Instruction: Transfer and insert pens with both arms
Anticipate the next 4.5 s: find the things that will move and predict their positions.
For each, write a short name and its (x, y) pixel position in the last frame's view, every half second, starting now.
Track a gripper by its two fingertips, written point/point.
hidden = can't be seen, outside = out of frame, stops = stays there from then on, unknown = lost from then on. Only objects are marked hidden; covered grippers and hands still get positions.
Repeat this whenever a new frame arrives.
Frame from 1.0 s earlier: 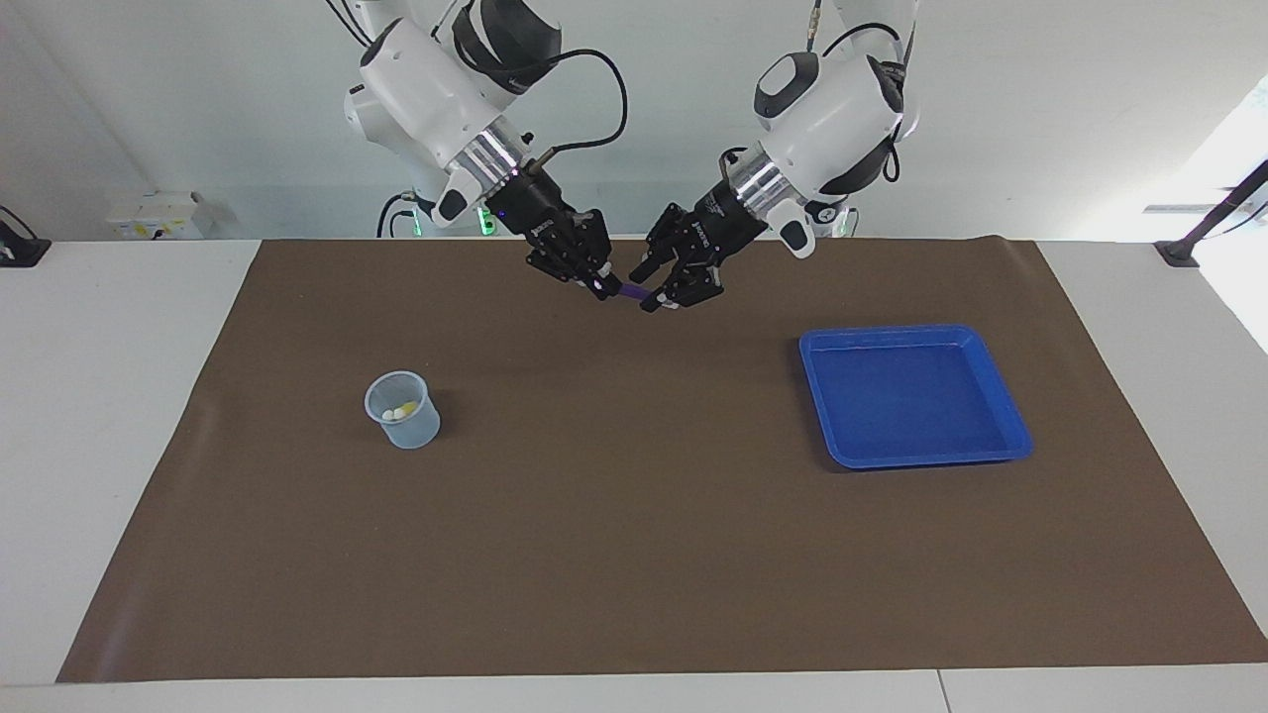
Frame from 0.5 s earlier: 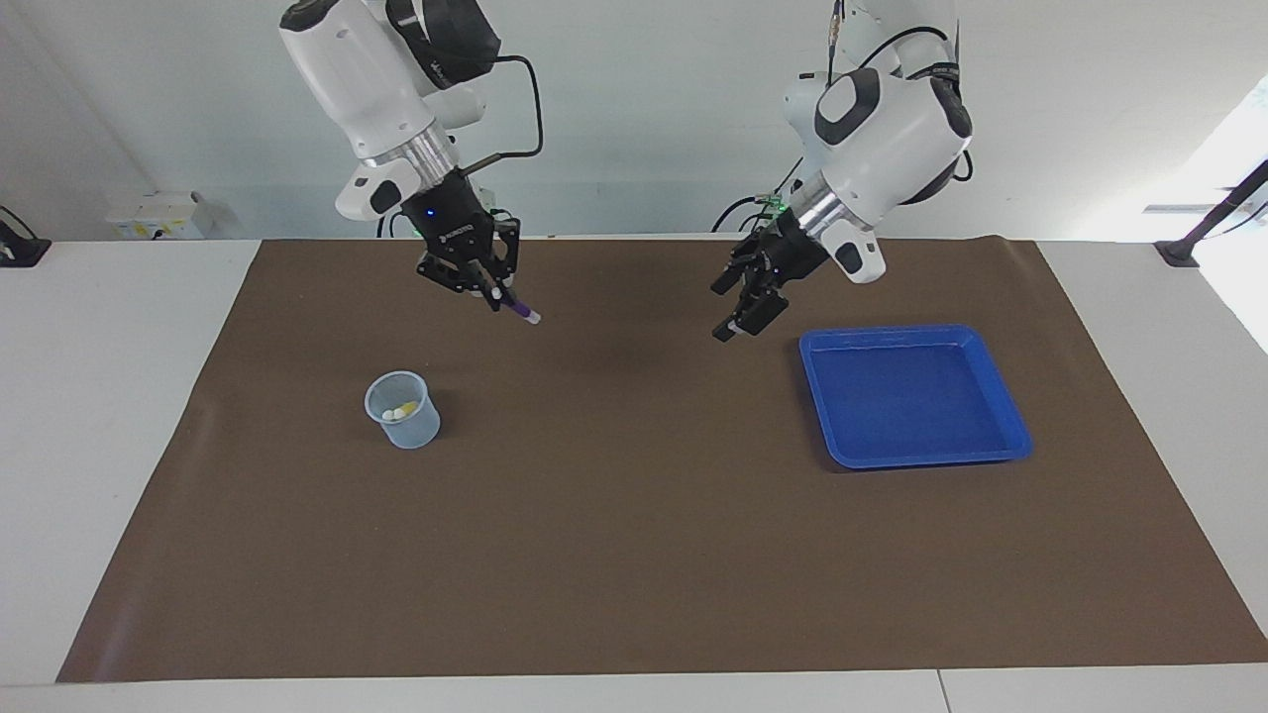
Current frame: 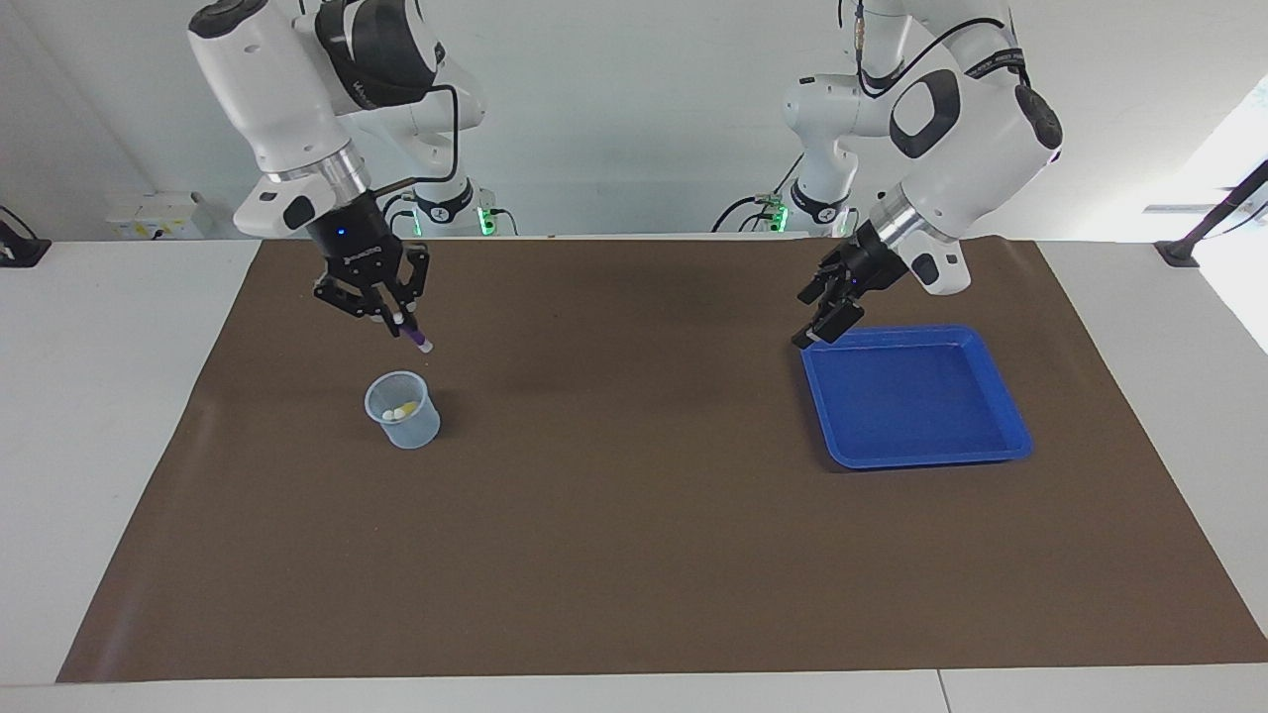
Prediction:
purple pen with white tip: (412, 333) (399, 398) (398, 415) stops
robot's left gripper: (813, 338)/(822, 300) (893, 305)/(933, 283) (951, 255)/(1015, 252) stops
robot's right gripper: (384, 346)/(396, 342) (389, 398)/(401, 393) (394, 406)/(406, 400) (355, 378)/(412, 355) (282, 289)/(355, 267) (261, 270)/(335, 256) (257, 272)/(331, 259) (253, 272)/(328, 263) (245, 271)/(320, 263) (241, 264)/(317, 255)

